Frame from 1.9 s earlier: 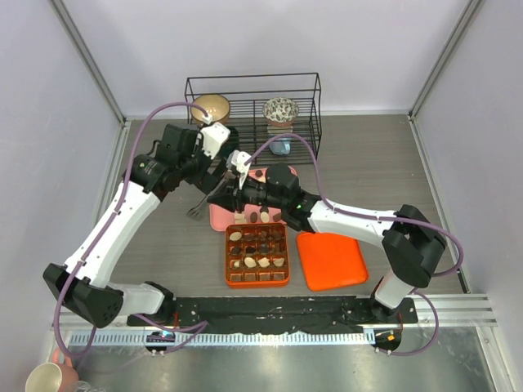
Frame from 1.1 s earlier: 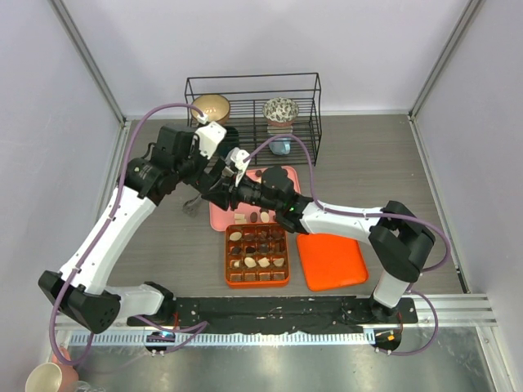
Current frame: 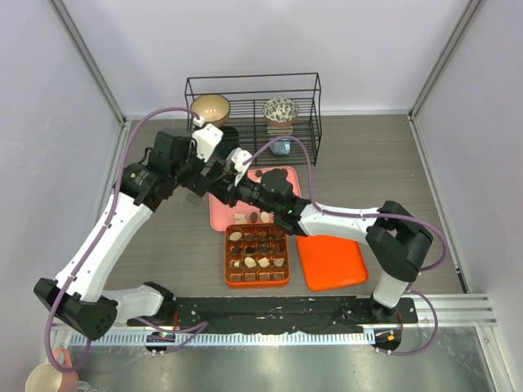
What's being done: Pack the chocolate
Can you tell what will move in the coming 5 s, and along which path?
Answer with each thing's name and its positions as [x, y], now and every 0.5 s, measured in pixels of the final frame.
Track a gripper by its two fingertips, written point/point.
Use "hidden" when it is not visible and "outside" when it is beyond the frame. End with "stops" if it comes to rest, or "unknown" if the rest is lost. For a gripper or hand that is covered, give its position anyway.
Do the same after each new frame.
metal tongs: [210, 181] [259, 168] [281, 175] [277, 184] [271, 189] [270, 190] [271, 193] [273, 194] [270, 183] [259, 195] [252, 219]
dark oval chocolate: [264, 209] [264, 209] [264, 209] [264, 209] [264, 209] [264, 209] [264, 207] [265, 207] [258, 196] [241, 209] [231, 237]
robot's left gripper: [179, 158]/[207, 178] [151, 174]/[181, 187] [159, 192]/[187, 205] [166, 193]/[192, 206] [167, 192]/[193, 204] [166, 190]/[192, 203] [163, 189]/[190, 202] [161, 187]/[188, 201] [160, 188]/[187, 202] [158, 189]/[185, 202] [157, 196]/[184, 209]
robot's right gripper: [206, 184]/[208, 181] [252, 162]/[255, 160] [286, 168]/[290, 166] [273, 182]/[276, 179] [266, 190]/[275, 183] [264, 190]/[273, 183] [265, 191]/[275, 185] [268, 191]/[276, 185] [268, 190]/[274, 185] [252, 186]/[257, 180] [237, 238]/[241, 230]

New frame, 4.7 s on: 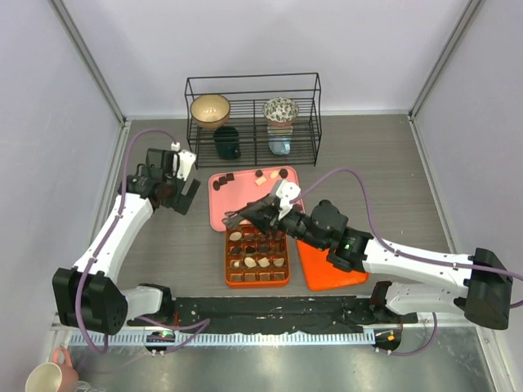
metal tongs: [252, 207] [252, 228] [252, 249] [254, 240] [280, 190] [294, 171] [291, 168] [290, 172] [291, 180] [294, 188] [297, 191]
dark oval chocolate: [230, 223] [232, 247] [233, 271] [235, 276] stops
robot's right gripper: [242, 211]/[247, 204] [238, 250]/[242, 241] [240, 255]/[245, 245] [242, 251]/[248, 240] [274, 187]/[279, 183] [289, 166]/[295, 163] [285, 167]/[297, 161] [285, 171]/[297, 165] [285, 177]/[296, 172] [290, 183]/[301, 178] [294, 186]/[305, 182]

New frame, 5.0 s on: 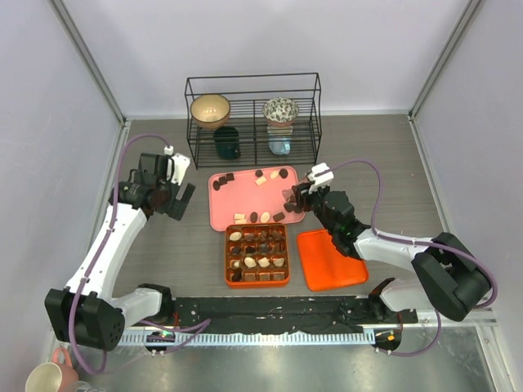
metal tongs: [297, 191] [297, 193] [289, 185] [271, 226] [263, 252] [263, 254] [263, 252] [269, 236] [288, 201] [292, 185] [285, 188]
dark square chocolate: [291, 198] [291, 199] [274, 190] [246, 238] [244, 270] [249, 272] [250, 276] stops
robot's right gripper: [294, 186]/[305, 181] [296, 187]/[305, 184] [285, 179]/[293, 174] [265, 225]/[270, 216] [257, 254]/[261, 244] [257, 258]/[261, 248] [255, 256]/[262, 242] [259, 242]/[264, 234] [281, 194]/[286, 191] [284, 183]/[291, 179] [280, 184]/[290, 178]

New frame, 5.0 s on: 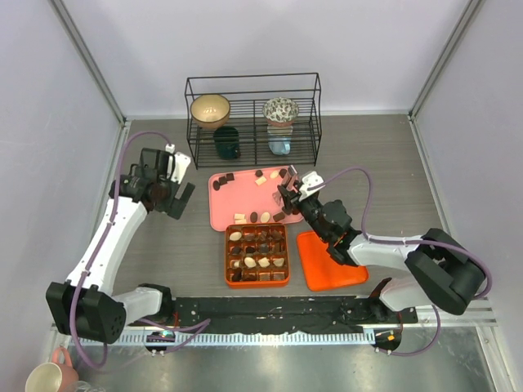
metal tongs: [285, 188] [287, 190] [289, 194] [290, 197] [291, 198] [295, 201] [297, 203] [297, 200] [290, 193] [280, 246] [281, 243]
dark leaf-shaped chocolate: [287, 210] [287, 210] [287, 210] [287, 210] [288, 210] [289, 210] [289, 210] [287, 208] [273, 201] [262, 262] [264, 268]
robot's right gripper: [280, 184]/[290, 178] [282, 188]/[292, 182] [283, 189]/[292, 184] [285, 191]/[292, 186] [285, 193]/[295, 187] [290, 197]/[300, 191] [292, 200]/[302, 194] [292, 198]/[298, 195] [283, 188]/[289, 183] [273, 250]/[276, 242] [272, 257]/[275, 249]

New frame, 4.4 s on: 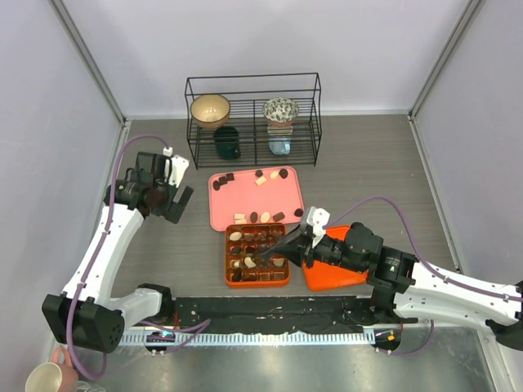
metal tongs: [279, 247] [281, 243] [282, 240] [283, 223] [285, 189] [284, 197] [284, 203] [287, 205] [289, 206] [293, 207] [277, 194]
dark leaf-shaped chocolate: [262, 261] [264, 267] [265, 273] stops
white oval chocolate: [266, 217] [266, 217] [266, 217] [266, 217] [266, 217] [266, 217] [266, 217] [266, 217] [266, 217] [266, 217] [253, 219]
robot's right gripper: [273, 246]/[276, 238] [273, 257]/[275, 249] [271, 254]/[276, 242] [278, 218]/[281, 215] [279, 186]/[284, 183] [275, 189]/[283, 184] [278, 198]/[288, 192] [281, 201]/[291, 195] [286, 205]/[292, 201] [290, 208]/[298, 203] [289, 214]/[299, 209]

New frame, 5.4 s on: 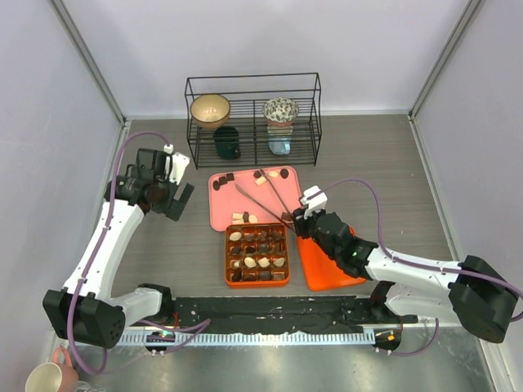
robot's left gripper: [147, 198]/[176, 212] [170, 192]/[194, 213] [177, 200]/[199, 219] [171, 201]/[195, 218] [168, 201]/[193, 218] [165, 204]/[191, 221] [162, 204]/[188, 221] [161, 205]/[188, 222] [160, 205]/[187, 223] [161, 206]/[187, 223] [174, 204]/[194, 235]
robot's right gripper: [291, 214]/[300, 209] [289, 207]/[294, 204] [258, 195]/[261, 193] [259, 211]/[261, 209] [265, 213]/[265, 213] [257, 212]/[275, 195] [246, 192]/[262, 179] [250, 209]/[265, 197] [260, 211]/[269, 204] [267, 207]/[267, 207] [256, 203]/[256, 203]

